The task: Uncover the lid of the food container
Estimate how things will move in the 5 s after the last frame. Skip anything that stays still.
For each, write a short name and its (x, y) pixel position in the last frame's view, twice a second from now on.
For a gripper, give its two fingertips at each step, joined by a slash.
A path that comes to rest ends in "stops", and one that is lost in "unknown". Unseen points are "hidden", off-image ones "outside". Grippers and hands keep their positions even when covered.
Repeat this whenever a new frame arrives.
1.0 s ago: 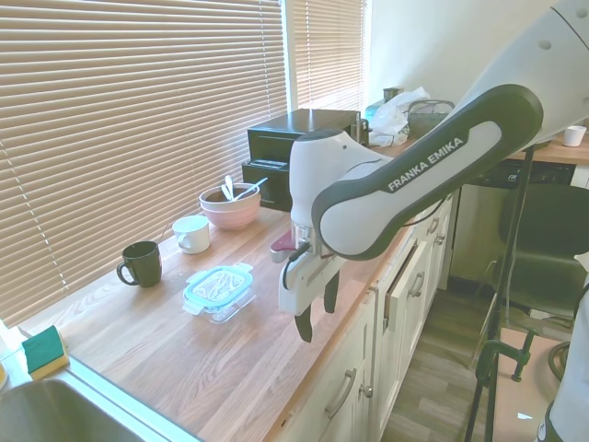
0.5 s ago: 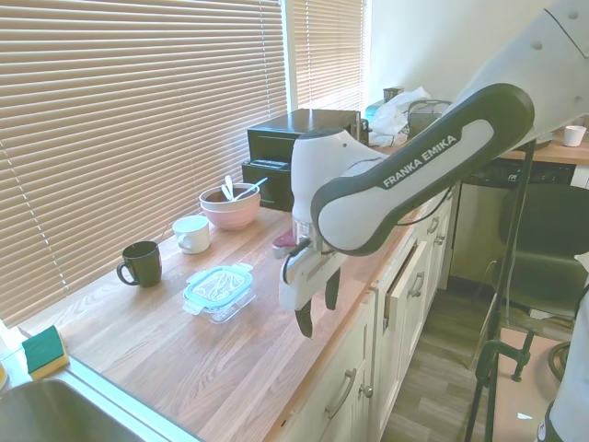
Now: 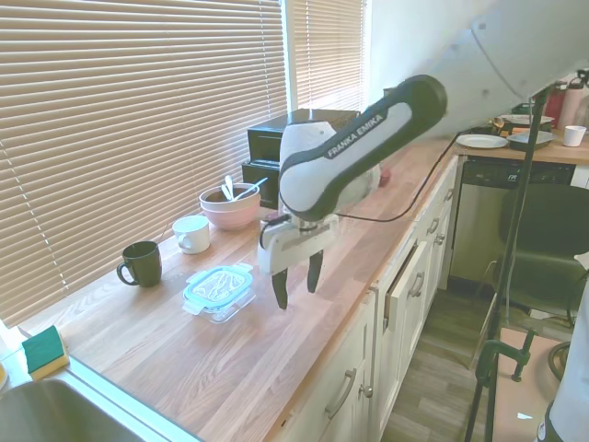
clear lid with blue rim: (218, 286) (218, 286) (218, 286) (218, 286) (218, 286) (218, 286) (218, 286) (218, 286) (215, 285) (213, 279) (205, 273)
gripper: (309, 290)/(283, 305) (284, 278)/(256, 284) (266, 277)/(238, 276) (258, 274)/(230, 270) (261, 272)/(234, 266) (258, 276)/(232, 269) (258, 279)/(232, 270) (250, 279)/(235, 273) (242, 276)/(237, 274) (239, 264)/(238, 263) (220, 249)/(220, 249)

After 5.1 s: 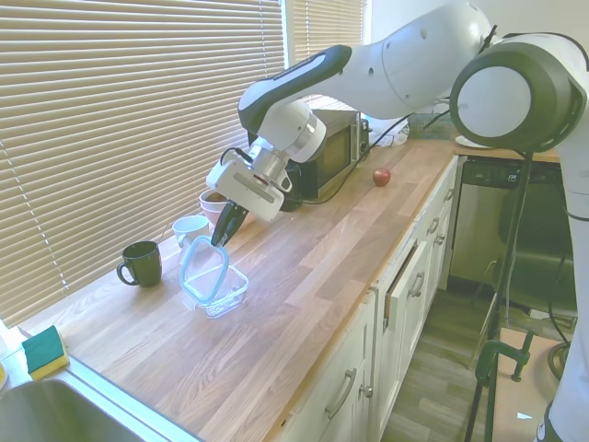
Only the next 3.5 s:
clear lid with blue rim: (203, 271) (198, 266) (202, 284) (215, 337) (209, 351) (214, 362) (223, 361) (228, 359)
gripper: (217, 245)/(217, 245) (204, 232)/(204, 232) (212, 254)/(212, 254) (224, 312)/(224, 312) (225, 326)/(225, 326) (232, 378)/(232, 378) (242, 385)/(242, 385) (229, 383)/(229, 383)

